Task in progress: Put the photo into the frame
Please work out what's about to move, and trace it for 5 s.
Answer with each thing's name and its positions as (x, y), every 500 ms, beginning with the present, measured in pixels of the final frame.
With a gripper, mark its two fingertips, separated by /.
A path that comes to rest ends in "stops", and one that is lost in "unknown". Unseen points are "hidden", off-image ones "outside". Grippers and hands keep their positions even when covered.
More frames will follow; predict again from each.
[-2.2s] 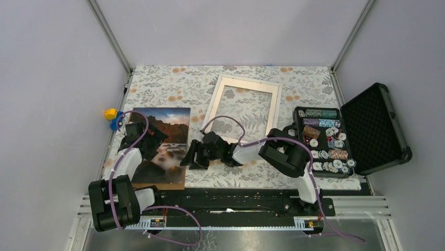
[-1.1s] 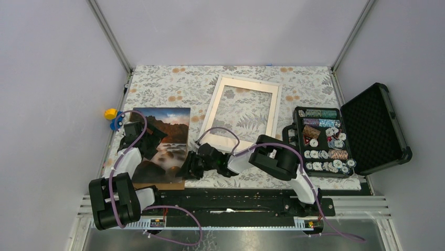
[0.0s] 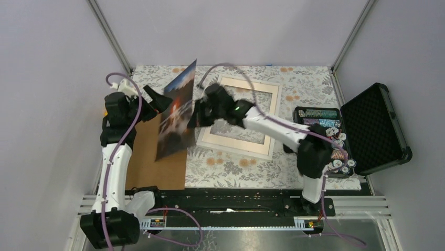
landscape photo with white back: (177, 112) (244, 92) (269, 91) (248, 108) (241, 115) (238, 116) (237, 116) (232, 117) (233, 117) (238, 115) (239, 116)
robot's left gripper: (158, 108)/(171, 99) (188, 105)/(199, 100) (203, 111)/(213, 105) (189, 120)/(194, 107) (203, 115)/(205, 100) (205, 110)/(210, 98) (211, 106)/(212, 105) (204, 108)/(204, 108) (213, 107)/(213, 107) (218, 102)/(218, 102) (220, 103)/(220, 103)
robot's right gripper: (188, 127)/(188, 127) (256, 110)/(256, 110) (268, 106)/(268, 106) (232, 116)/(232, 116) (220, 122)/(221, 122) (219, 126)/(220, 126) (215, 129)/(222, 126) (241, 107)/(258, 107) (263, 122)/(276, 129) (276, 117)/(285, 123) (284, 108)/(289, 111)

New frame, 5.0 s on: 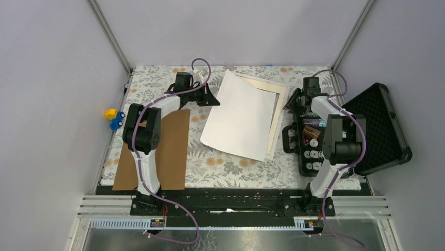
landscape photo with white back: (239, 116) (240, 114) (243, 109) (242, 111) (242, 110) (242, 108) (243, 107) (245, 105) (247, 107) (248, 112) (246, 111)
robot's left gripper: (220, 103)/(220, 103) (220, 102)/(220, 102) (225, 96)/(225, 96) (227, 97)/(227, 97) (226, 96)/(226, 96) (226, 97)/(226, 97) (226, 96)/(226, 96) (225, 92)/(225, 92) (214, 90)/(222, 87) (200, 108)/(212, 103) (201, 116)/(213, 111)
robot's right gripper: (284, 108)/(289, 111) (282, 109)/(285, 112) (283, 110)/(284, 111) (283, 109)/(285, 111) (279, 107)/(284, 111) (275, 95)/(283, 103) (271, 98)/(276, 106) (268, 100)/(269, 105) (271, 104)/(271, 104) (271, 105)/(271, 105) (267, 103)/(267, 103)

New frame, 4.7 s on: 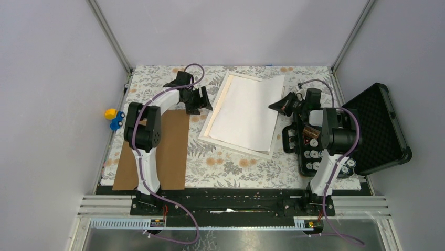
robot's left gripper: (200, 113)/(211, 109) (202, 115)/(213, 110) (202, 115)/(213, 110) (203, 115)/(214, 110) (203, 114)/(214, 109) (203, 114)/(213, 108) (200, 103)/(212, 98) (172, 117)/(187, 110) (124, 148)/(139, 133) (110, 151)/(120, 134) (119, 148)/(127, 131)
robot's right gripper: (269, 106)/(269, 106) (263, 101)/(263, 101) (264, 98)/(264, 98) (261, 101)/(261, 101) (263, 104)/(263, 104) (266, 105)/(273, 110) (273, 113)/(284, 117) (221, 130)/(231, 132) (188, 160)/(197, 163) (179, 169)/(189, 172) (178, 167)/(188, 170)

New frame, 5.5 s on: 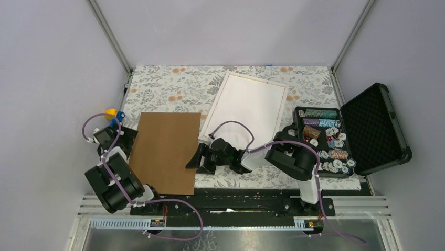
brown backing board: (164, 153) (170, 155) (170, 155) (175, 143) (190, 135) (206, 138) (206, 138) (206, 132) (237, 112) (248, 106) (252, 104)
robot's left gripper: (131, 149)/(137, 132) (138, 151)/(145, 134) (144, 145)/(154, 129) (144, 132)/(156, 119) (159, 129)/(172, 117) (169, 140)/(180, 127) (172, 135)/(182, 122) (169, 135)/(179, 122) (169, 116)/(181, 105) (198, 105)/(210, 97) (205, 116)/(216, 106)
robot's right gripper: (187, 166)/(196, 170) (196, 180)/(207, 183) (193, 189)/(201, 191) (191, 181)/(191, 181) (226, 154)/(226, 154) (241, 161)/(242, 161) (230, 154)/(238, 155) (220, 138)/(223, 139) (253, 121)/(253, 121) (270, 116)/(270, 116) (269, 113)/(269, 113)

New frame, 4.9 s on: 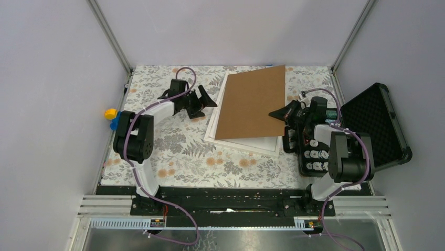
brown backing board: (252, 104) (252, 104) (250, 105) (249, 105) (248, 109) (248, 111) (245, 111) (240, 117) (237, 122) stops
white picture frame: (248, 112) (248, 112) (248, 112) (248, 111) (248, 111) (248, 111) (245, 111) (240, 117) (237, 123) stops
robot's left gripper: (204, 114)/(216, 105) (208, 120)/(218, 110) (210, 121)/(219, 110) (210, 121)/(219, 110) (206, 120)/(218, 110) (197, 106)/(212, 100) (206, 119)/(218, 112) (200, 132)/(213, 123) (195, 121)/(209, 113) (202, 121)/(214, 111) (203, 120)/(214, 110)
robot's right gripper: (269, 114)/(269, 114) (270, 112)/(270, 112) (266, 116)/(266, 116) (263, 116)/(263, 116) (262, 118)/(272, 125) (274, 114)/(289, 119) (269, 111)/(282, 117) (262, 119)/(275, 125) (266, 110)/(277, 116) (263, 97)/(271, 102) (262, 97)/(271, 102)

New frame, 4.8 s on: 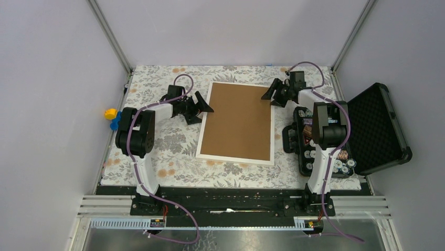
brown backing board: (237, 122) (237, 122) (237, 122) (237, 122) (238, 122) (241, 120) (241, 118) (240, 116) (227, 125) (220, 129) (218, 130)
white picture frame: (237, 123) (237, 123) (237, 123) (237, 123) (238, 122) (241, 120) (241, 119) (240, 117) (227, 126) (220, 130) (218, 131)
robot's left gripper: (203, 120)/(213, 111) (203, 120)/(214, 110) (190, 127)/(204, 117) (204, 158)/(218, 148) (211, 162)/(225, 151) (211, 155)/(226, 145) (204, 150)/(217, 139) (202, 145)/(216, 134) (179, 128)/(194, 118) (169, 119)/(185, 112) (169, 119)/(185, 112)
robot's right gripper: (262, 98)/(270, 103) (259, 84)/(269, 88) (245, 84)/(255, 85) (241, 84)/(251, 84) (240, 86)/(249, 86) (235, 98)/(245, 100) (253, 84)/(267, 85) (262, 82)/(275, 85) (264, 108)/(277, 114) (252, 133)/(265, 137) (256, 128)/(267, 131)

